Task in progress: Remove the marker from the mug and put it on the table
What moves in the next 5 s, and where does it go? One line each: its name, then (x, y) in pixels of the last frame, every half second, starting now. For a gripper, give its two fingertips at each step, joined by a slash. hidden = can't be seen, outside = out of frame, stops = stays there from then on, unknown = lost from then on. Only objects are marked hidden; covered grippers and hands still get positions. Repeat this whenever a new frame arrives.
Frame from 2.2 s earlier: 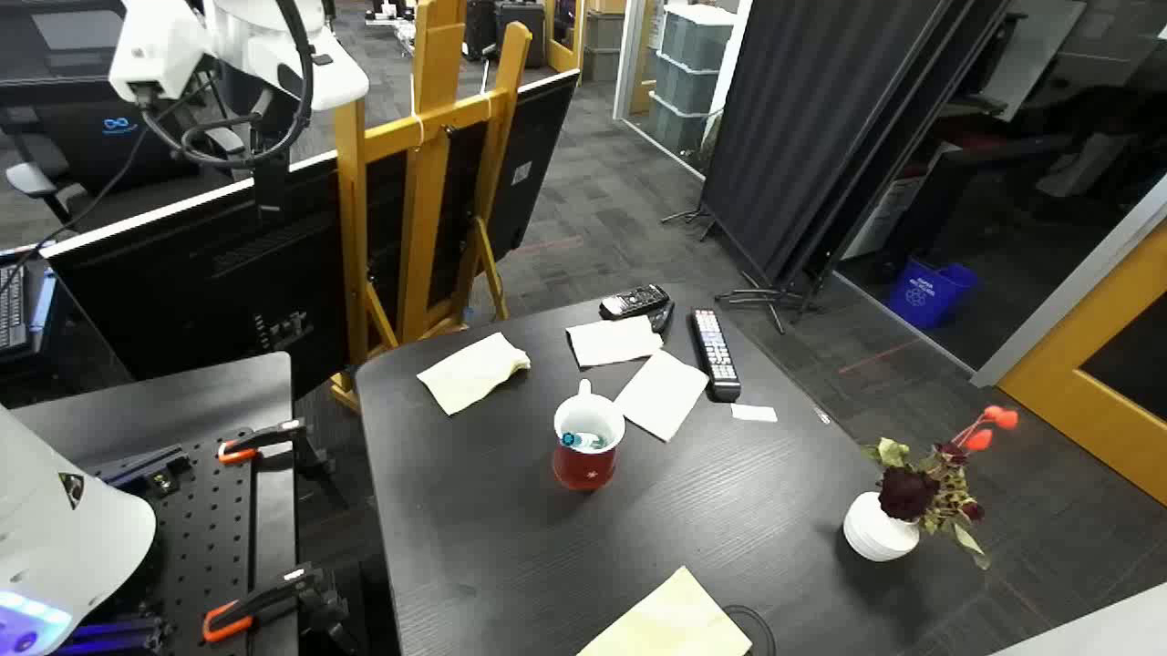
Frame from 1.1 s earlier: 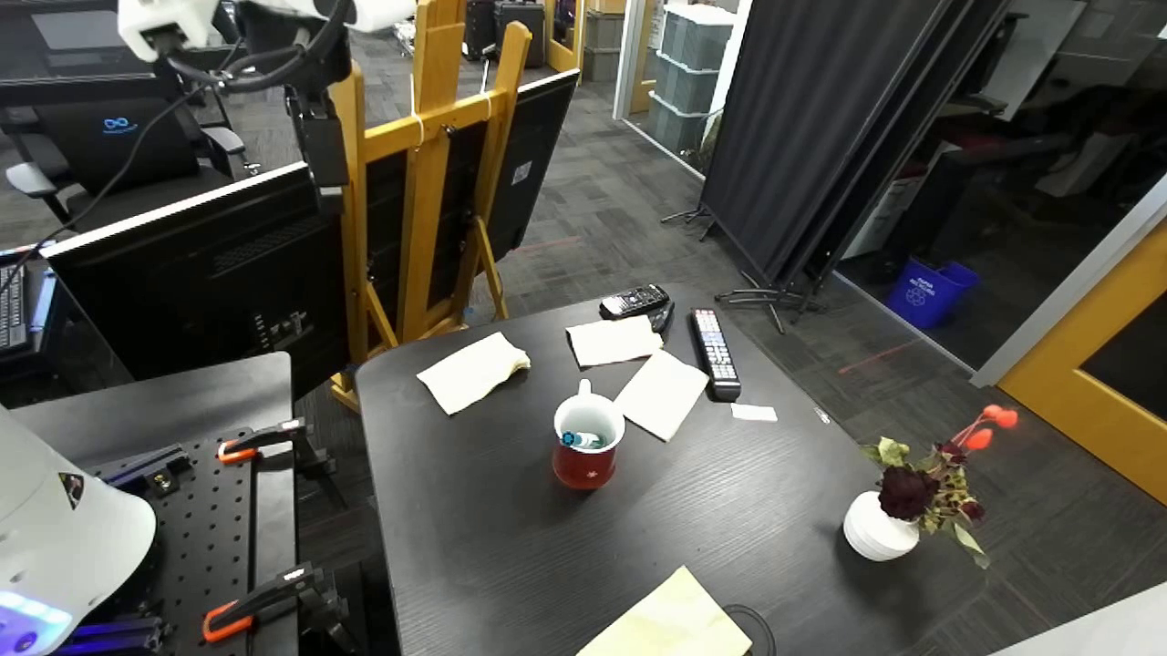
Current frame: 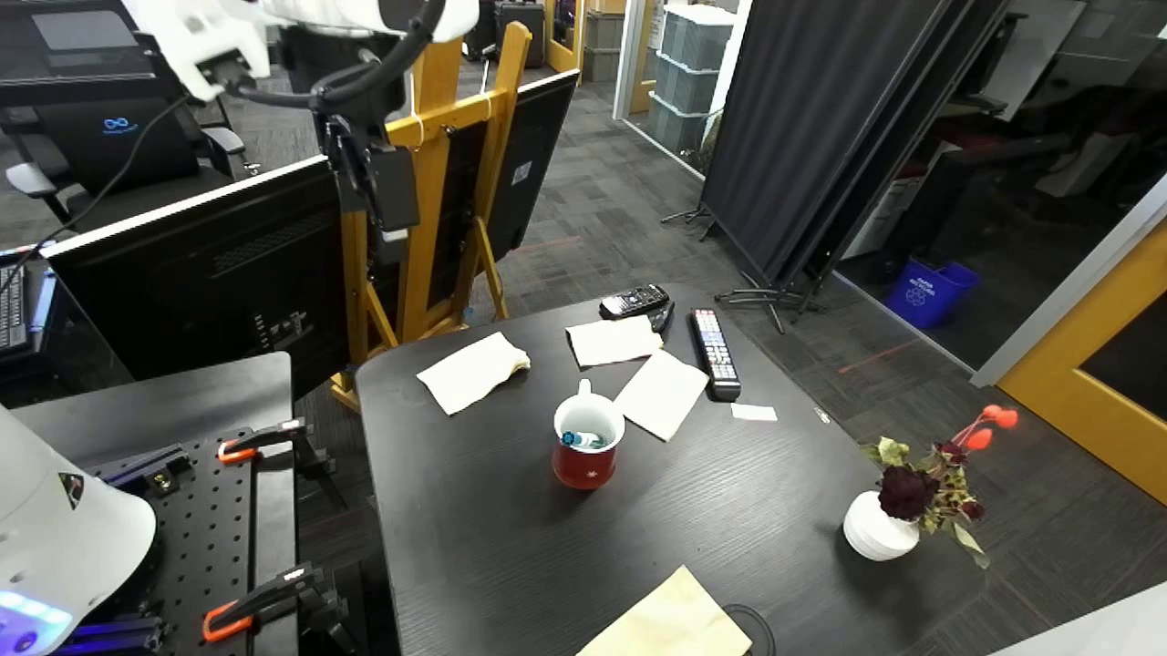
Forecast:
gripper: (398, 257)/(359, 210) (483, 305)/(443, 258) (511, 375)/(470, 325) (540, 414)/(500, 364) (573, 440)/(534, 389) (602, 453)/(563, 402) (607, 460)/(569, 411) (599, 457)/(567, 417) (600, 454)/(576, 423) stops

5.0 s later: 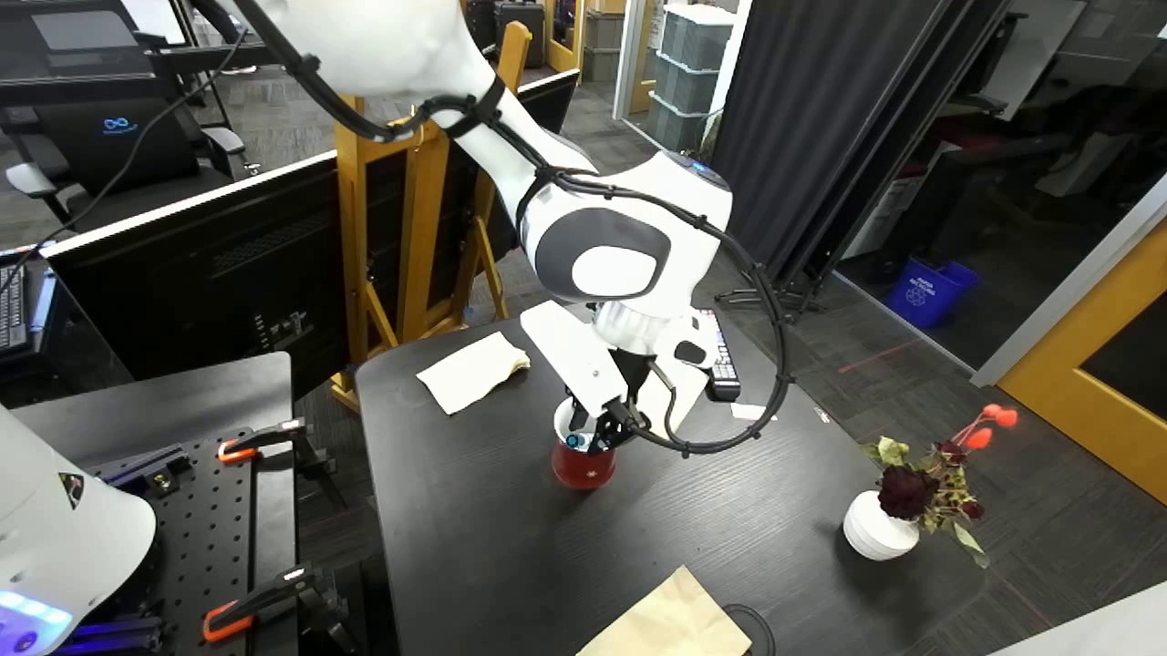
teal and white marker: (587, 441) (587, 441) (588, 441) (586, 439) (580, 436) (576, 396) (576, 377) (589, 407) (617, 449) (650, 490) (684, 532)
gripper: (595, 452)/(578, 429) (592, 452)/(576, 431) (591, 453)/(575, 431) (584, 447)/(576, 437) (573, 438)/(566, 427) (570, 398)/(562, 386) (562, 372)/(554, 360) (578, 407)/(570, 393) (606, 463)/(597, 448) (647, 524)/(636, 509) (671, 544)/(661, 530)

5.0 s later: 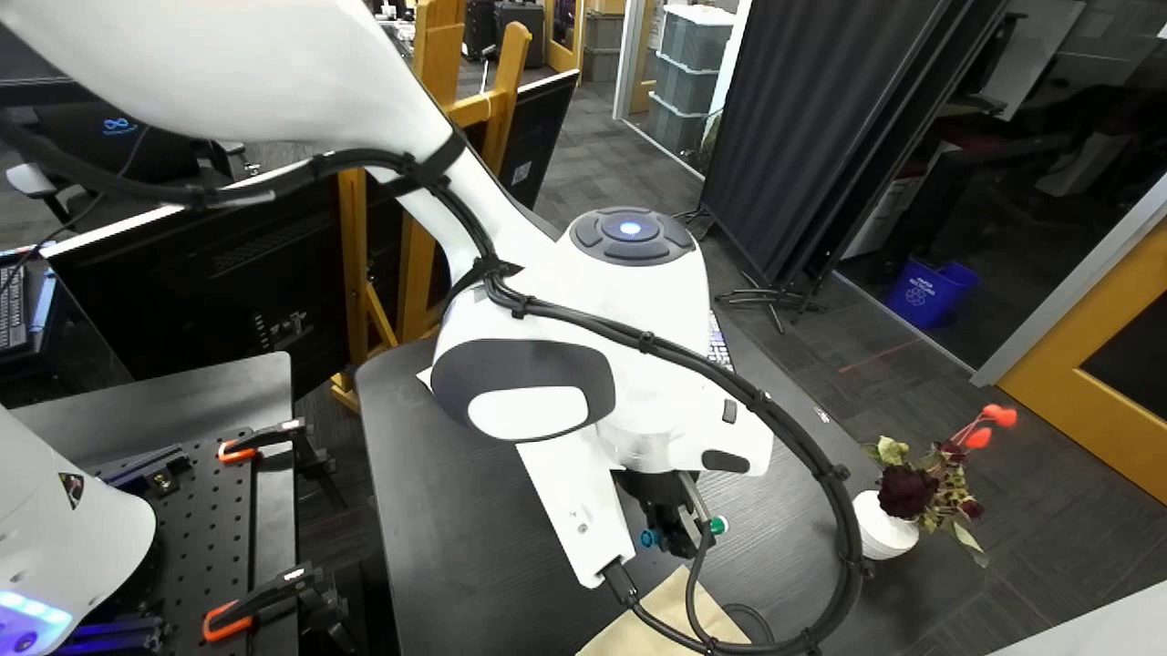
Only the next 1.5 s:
teal and white marker: (684, 532) (697, 531) (680, 549) (682, 567)
gripper: (671, 544)/(661, 530) (684, 543)/(674, 529) (690, 549)/(676, 528) (701, 566)/(666, 509)

